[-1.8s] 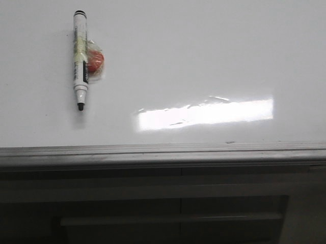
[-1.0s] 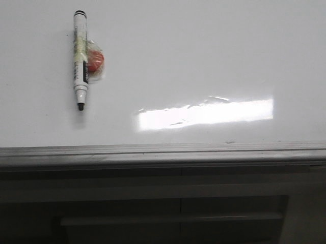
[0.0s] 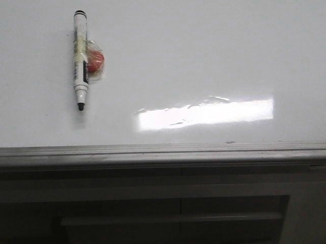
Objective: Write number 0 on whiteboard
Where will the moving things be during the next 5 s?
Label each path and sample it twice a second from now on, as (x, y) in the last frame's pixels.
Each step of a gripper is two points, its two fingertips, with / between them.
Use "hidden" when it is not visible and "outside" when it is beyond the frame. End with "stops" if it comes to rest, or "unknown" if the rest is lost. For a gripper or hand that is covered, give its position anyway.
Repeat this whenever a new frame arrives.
white marker with taped red magnet: (85, 60) (85, 60) (86, 60) (87, 59) (87, 59) (94, 52) (92, 26) (70, 8) (67, 13) (96, 9) (134, 3)
left black gripper: outside outside outside outside (100, 77)/(71, 89) (99, 80)/(82, 86) (86, 63)/(77, 61) (58, 46)/(48, 44) (52, 52)/(44, 49) outside outside

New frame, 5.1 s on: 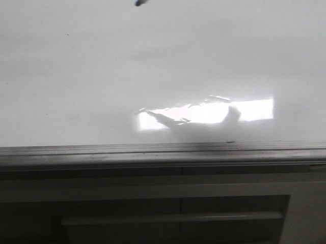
white marker with taped red magnet: (141, 2) hidden (180, 0) (189, 2) (183, 25) (201, 53) (246, 41) (219, 16) hidden hidden hidden
right black gripper: outside outside outside outside (172, 29)/(178, 32) (194, 55)/(200, 57) (246, 37)/(252, 41) (221, 12)/(228, 14) outside outside outside

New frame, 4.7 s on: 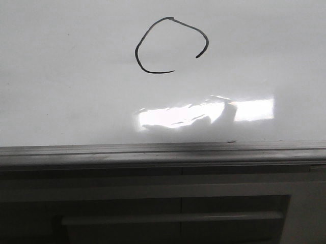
white marker with taped red magnet: hidden (21, 4) hidden hidden hidden hidden hidden (77, 39) (85, 59) stops
left black gripper: outside outside outside outside (33, 5)/(24, 3) (46, 18)/(37, 19) (67, 41)/(57, 44) (89, 64)/(77, 70) (107, 66)/(81, 78) (114, 43)/(64, 66) (100, 28)/(48, 54)

